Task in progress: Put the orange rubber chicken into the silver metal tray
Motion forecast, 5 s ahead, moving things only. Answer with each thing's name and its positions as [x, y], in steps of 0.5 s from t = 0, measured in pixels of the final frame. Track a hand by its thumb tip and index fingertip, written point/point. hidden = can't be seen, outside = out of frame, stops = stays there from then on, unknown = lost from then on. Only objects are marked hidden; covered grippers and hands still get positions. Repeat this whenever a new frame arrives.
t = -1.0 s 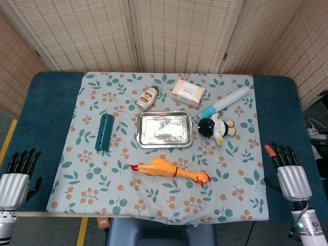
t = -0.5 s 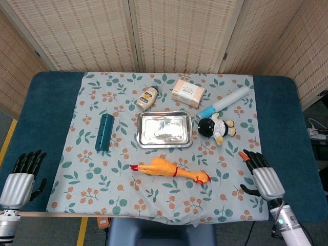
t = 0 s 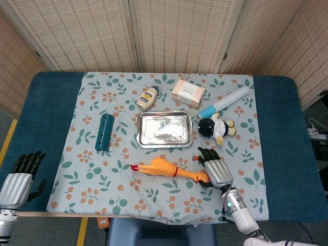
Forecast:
orange rubber chicken: [169, 170] [169, 170] [165, 168] [157, 162] [146, 160] [138, 161] [133, 160] [134, 159] [137, 161] [139, 162] [141, 162]
left robot hand: [45, 180]/[45, 154] [41, 180]/[41, 153] [41, 181]/[41, 154] [67, 183]/[70, 156] [95, 178]/[99, 150] [110, 172]/[114, 144] [113, 169]/[117, 144] [114, 167]/[118, 147] [119, 170]/[120, 151] [126, 174]/[130, 143] [129, 172]/[133, 145]
right robot hand: [200, 182]/[194, 158] [186, 182]/[181, 162] [183, 176]/[182, 162] [177, 168]/[177, 157] [166, 166]/[166, 155] [157, 167]/[157, 155] [153, 167]/[153, 156] [154, 168]/[153, 156] [156, 168]/[155, 156] stops

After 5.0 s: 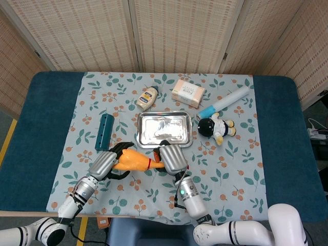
orange rubber chicken: [141, 162] [142, 163] [143, 165] [147, 163] [160, 150] [172, 133] [171, 129] [165, 129] [164, 130] [165, 125] [170, 125]
left robot hand: [129, 172]/[133, 145] [127, 173]/[133, 151] [129, 175]/[135, 150] [132, 175]/[135, 146] [104, 161]/[106, 131] [85, 169]/[85, 138] [84, 169]/[85, 139] [85, 169]/[86, 139] [85, 171]/[87, 142] stops
right robot hand: [156, 169]/[156, 158] [158, 169]/[157, 158] [159, 169]/[159, 158] [163, 167]/[162, 156] [175, 155]/[176, 145] [188, 140]/[187, 127] [186, 138]/[185, 125] [179, 137]/[180, 125] [178, 137]/[178, 120] [178, 136]/[176, 105] [177, 139]/[174, 109]

